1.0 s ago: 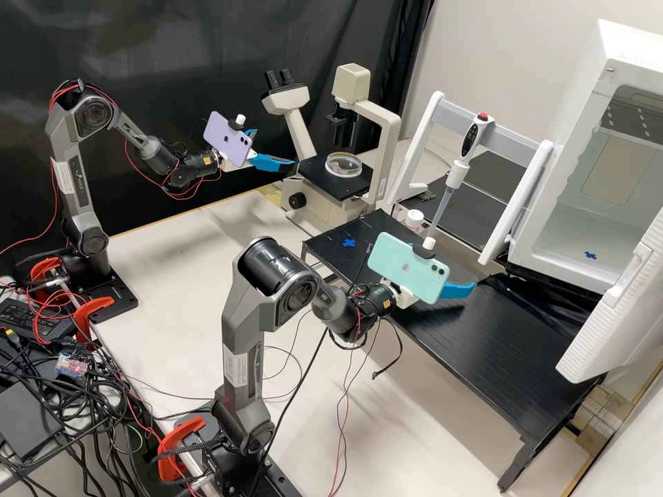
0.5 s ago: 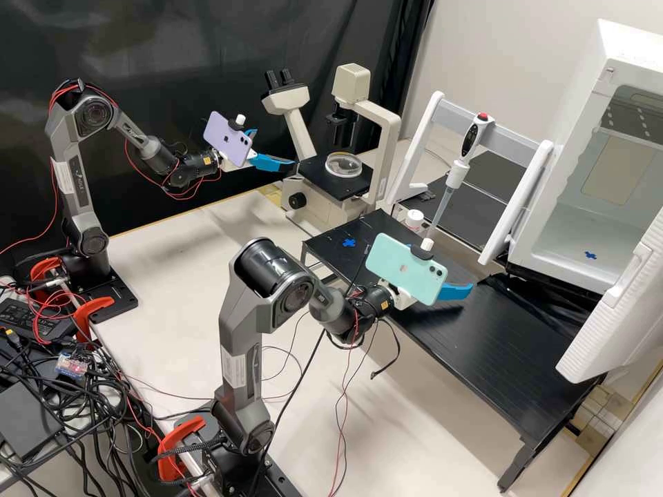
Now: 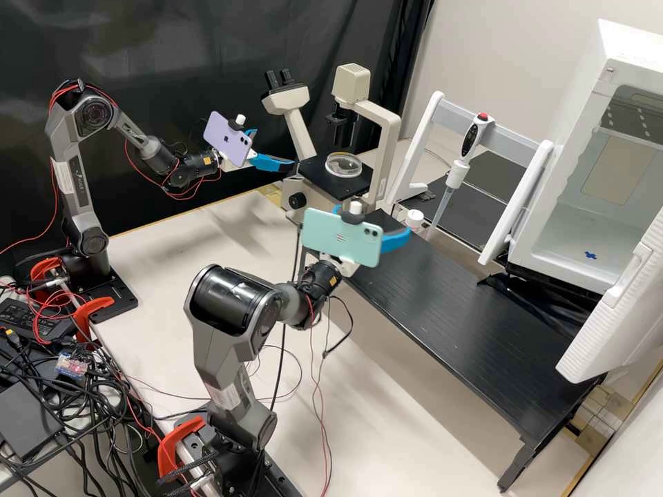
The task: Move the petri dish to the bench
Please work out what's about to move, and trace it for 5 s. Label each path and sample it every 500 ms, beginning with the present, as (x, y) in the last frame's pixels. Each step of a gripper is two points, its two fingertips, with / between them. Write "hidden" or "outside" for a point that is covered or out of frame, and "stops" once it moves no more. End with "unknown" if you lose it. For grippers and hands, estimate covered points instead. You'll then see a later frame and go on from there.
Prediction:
clear petri dish: (344, 165) (344, 165) (344, 165) (344, 165) (344, 165) (344, 165) (344, 165) (341, 165) (340, 166) (341, 168) (341, 182)
robot's right gripper: (409, 232)/(355, 211) (353, 179)/(299, 175) (338, 167)/(287, 165) (354, 159)/(306, 153) (365, 170)/(319, 160) (357, 178)/(325, 168) (355, 177)/(322, 169) (353, 179)/(321, 172) (352, 183)/(320, 177) (360, 183)/(326, 178) (358, 184)/(322, 179)

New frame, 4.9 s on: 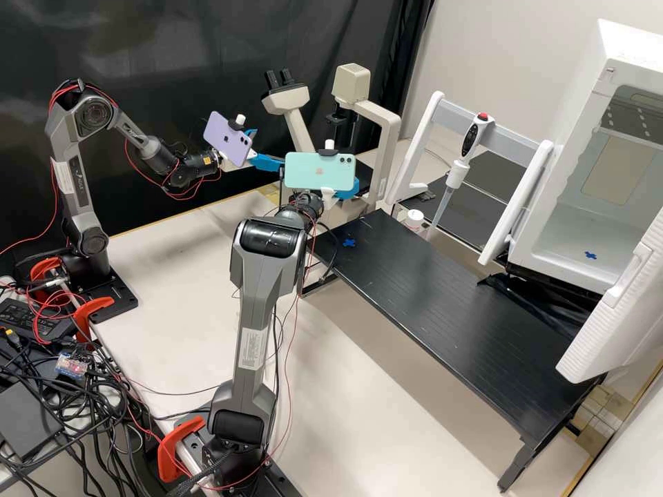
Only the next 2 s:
clear petri dish: (338, 176) (352, 204) (350, 234) stops
robot's right gripper: (359, 180)/(323, 176) (375, 207)/(338, 196) (373, 240)/(336, 228) (377, 248)/(325, 233) (385, 246)/(330, 230)

